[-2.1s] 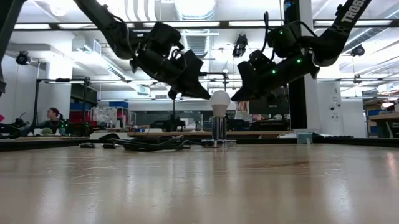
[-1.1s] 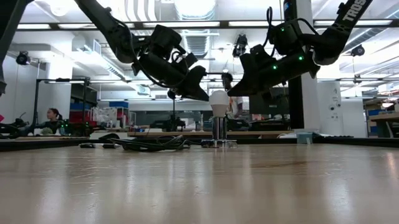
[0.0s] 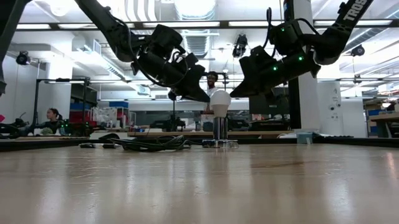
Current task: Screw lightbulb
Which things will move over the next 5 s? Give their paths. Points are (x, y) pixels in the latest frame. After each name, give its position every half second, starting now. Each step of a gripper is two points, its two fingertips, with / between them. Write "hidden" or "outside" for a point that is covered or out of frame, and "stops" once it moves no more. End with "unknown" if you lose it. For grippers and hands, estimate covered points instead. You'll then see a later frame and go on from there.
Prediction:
white light bulb: (221, 105) (221, 105) (219, 104) (220, 104) (221, 104) (221, 102) (232, 111) (246, 121) (259, 132) (259, 136) (254, 136)
robot's left gripper: (211, 101)/(211, 101) (212, 97)/(212, 97) (206, 85)/(206, 85) (209, 98)/(209, 98) (214, 98)/(214, 98) (213, 93)/(213, 93) (209, 95)/(209, 95) (201, 106)/(201, 106) (198, 109)/(198, 109) (194, 117)/(194, 117) (175, 95)/(175, 95)
robot's right gripper: (230, 96)/(230, 96) (232, 101)/(232, 101) (229, 95)/(229, 95) (228, 94)/(228, 94) (229, 96)/(229, 96) (231, 97)/(231, 97) (230, 93)/(230, 93) (235, 95)/(235, 95) (253, 107)/(253, 107) (256, 110)/(256, 110) (253, 79)/(253, 79)

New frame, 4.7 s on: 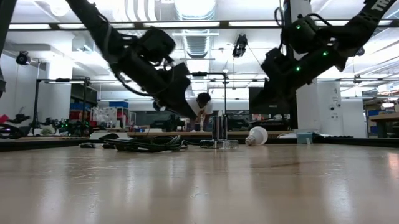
robot's left gripper: (194, 117)/(194, 117) (155, 75)/(155, 75) (127, 57)/(127, 57) (110, 9)/(110, 9) (111, 20)/(111, 20) (113, 45)/(113, 45) (115, 67)/(115, 67) (116, 61)/(116, 61) (118, 69)/(118, 69) (119, 78)/(119, 78) (119, 88)/(119, 88)
robot's right gripper: (251, 105)/(251, 105) (265, 62)/(265, 62) (298, 23)/(298, 23) (317, 2)/(317, 2) outside (318, 18)/(318, 18) (316, 34)/(316, 34) stops

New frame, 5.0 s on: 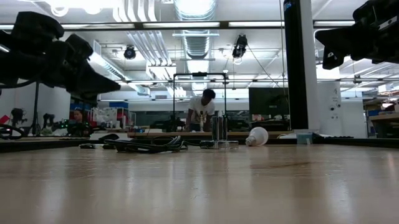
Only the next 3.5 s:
robot's left gripper: (119, 88)/(119, 88) (119, 95)/(119, 95) (118, 102)/(118, 102) (118, 107)/(118, 107) (117, 110)/(117, 110) stops

